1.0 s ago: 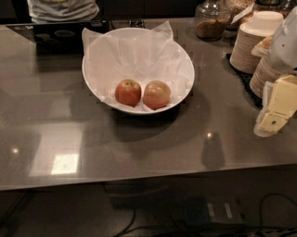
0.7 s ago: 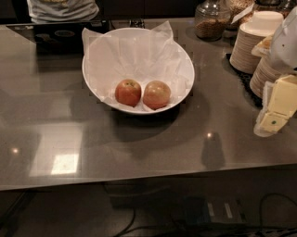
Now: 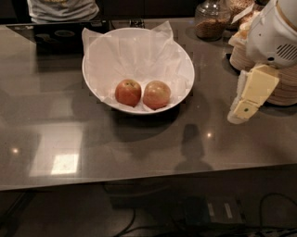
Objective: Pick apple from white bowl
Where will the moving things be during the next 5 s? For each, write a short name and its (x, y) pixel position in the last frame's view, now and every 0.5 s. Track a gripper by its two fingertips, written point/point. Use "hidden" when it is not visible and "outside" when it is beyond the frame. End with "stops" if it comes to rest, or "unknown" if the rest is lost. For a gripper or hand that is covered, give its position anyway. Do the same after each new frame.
robot gripper: (234, 119)/(230, 42) (217, 112)/(216, 38) (200, 104)/(203, 34) (185, 98)/(190, 33) (176, 95)/(178, 38) (166, 93)/(167, 44) (161, 94)/(161, 49) (160, 98)/(159, 54) (159, 101)/(158, 60) (156, 103)/(156, 67) (154, 104)/(155, 71)

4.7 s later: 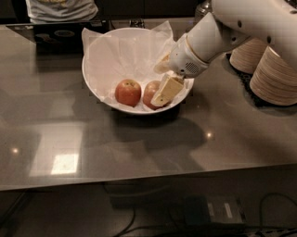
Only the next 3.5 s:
pale red apple: (157, 95) (157, 95) (157, 95) (157, 95) (158, 93) (159, 90) (160, 86) (161, 82)
robot gripper: (155, 103)/(155, 70) (154, 104)/(155, 71) (153, 105)/(155, 73) (153, 106)/(155, 75) (153, 107)/(156, 78) (153, 105)/(157, 79) (155, 101)/(157, 76) (156, 96)/(157, 72)

